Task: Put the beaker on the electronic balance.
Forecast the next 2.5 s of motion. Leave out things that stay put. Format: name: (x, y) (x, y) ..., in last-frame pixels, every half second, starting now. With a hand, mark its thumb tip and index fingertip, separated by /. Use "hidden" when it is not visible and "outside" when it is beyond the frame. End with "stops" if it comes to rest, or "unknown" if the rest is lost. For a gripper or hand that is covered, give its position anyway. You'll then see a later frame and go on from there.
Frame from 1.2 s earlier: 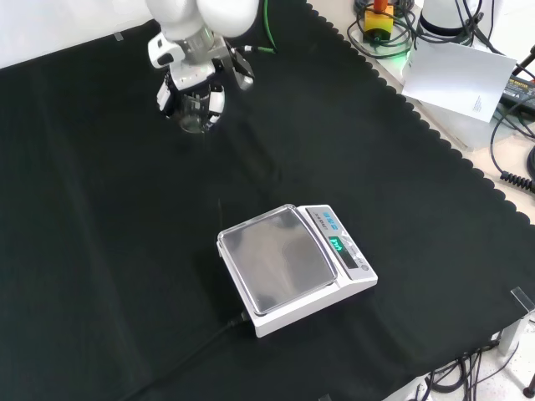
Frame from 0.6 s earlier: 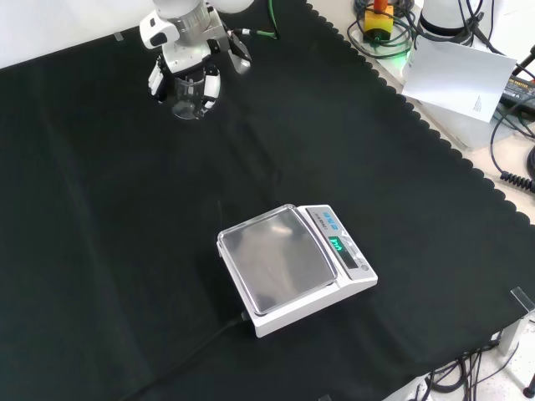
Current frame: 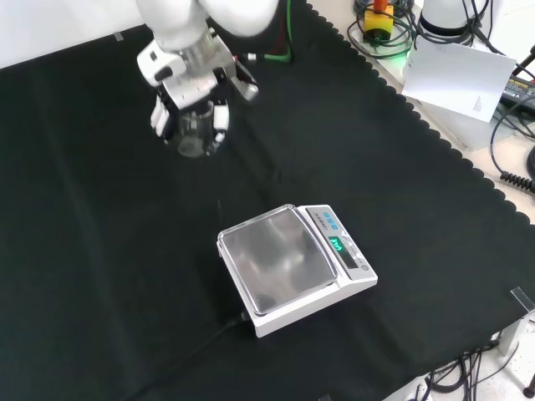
clear glass beaker: (193, 133) (234, 194) (275, 227) (283, 237) stops
white five-fingered robot hand: (210, 150)/(172, 141) (258, 210)/(219, 211) (297, 239)/(262, 247) (305, 246)/(273, 255) (307, 250)/(273, 261) (318, 247)/(248, 281)

